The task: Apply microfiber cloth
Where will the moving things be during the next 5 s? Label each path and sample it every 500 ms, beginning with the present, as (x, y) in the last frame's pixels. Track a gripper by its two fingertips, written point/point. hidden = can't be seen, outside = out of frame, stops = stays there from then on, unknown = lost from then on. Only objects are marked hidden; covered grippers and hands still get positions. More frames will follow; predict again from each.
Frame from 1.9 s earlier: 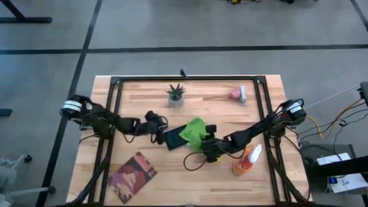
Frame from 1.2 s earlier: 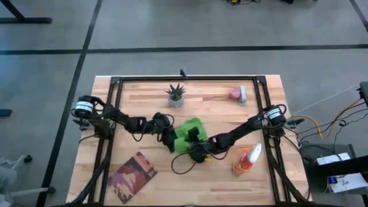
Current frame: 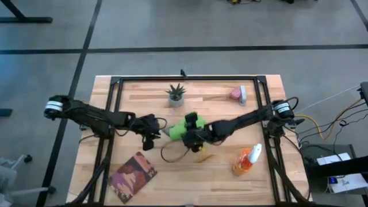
green microfiber cloth: (186, 127) (191, 128) (191, 127) (190, 127) (189, 127) (182, 132) (177, 146) (188, 152) (188, 148) stops
black tablet: (181, 129) (185, 128) (186, 128) stops
left gripper: (160, 137)/(161, 134) (160, 140)/(160, 137) (160, 140)/(160, 137) (160, 141)/(160, 138) (161, 141)/(161, 138) (161, 146)/(162, 142) (157, 159)/(158, 155) (151, 170)/(152, 166) (148, 169)/(150, 165) (148, 168)/(151, 164) (155, 163)/(156, 159)
right gripper: (185, 129)/(186, 131) (190, 124)/(192, 125) (190, 126)/(191, 127) (189, 128)/(190, 129) (187, 129)/(189, 130) (181, 133)/(183, 134) (177, 144)/(179, 145) (184, 149)/(187, 151) (185, 145)/(190, 148) (185, 143)/(192, 145) (192, 137)/(197, 140)

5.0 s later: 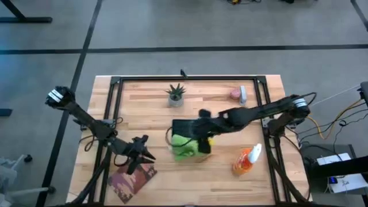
orange spray bottle: (246, 160) (246, 160) (246, 160) (252, 163) (262, 174) (266, 181) stops
left gripper: (155, 163)/(156, 159) (158, 158)/(159, 154) (161, 153)/(162, 149) (162, 152)/(163, 148) (162, 152)/(163, 148) (162, 152)/(163, 148) (163, 149)/(164, 146) (166, 137)/(166, 134) (161, 124)/(161, 122) (156, 122)/(156, 119) (153, 125)/(153, 121)
right gripper: (192, 137)/(197, 140) (200, 143)/(205, 146) (208, 148)/(212, 151) (224, 154)/(228, 156) (239, 162)/(242, 164) (231, 159)/(234, 161) (214, 147)/(216, 149) (214, 137)/(215, 139) (219, 131)/(219, 132) (227, 129)/(227, 130) (230, 126)/(230, 127)

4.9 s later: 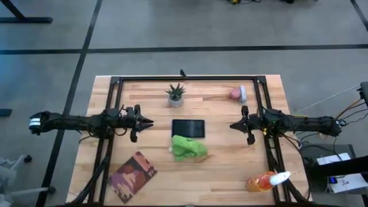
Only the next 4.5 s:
left gripper: (154, 125)/(154, 121) (151, 125)/(151, 122) (147, 121)/(147, 118) (147, 122)/(147, 118) (149, 124)/(149, 120) (149, 125)/(149, 122) stops

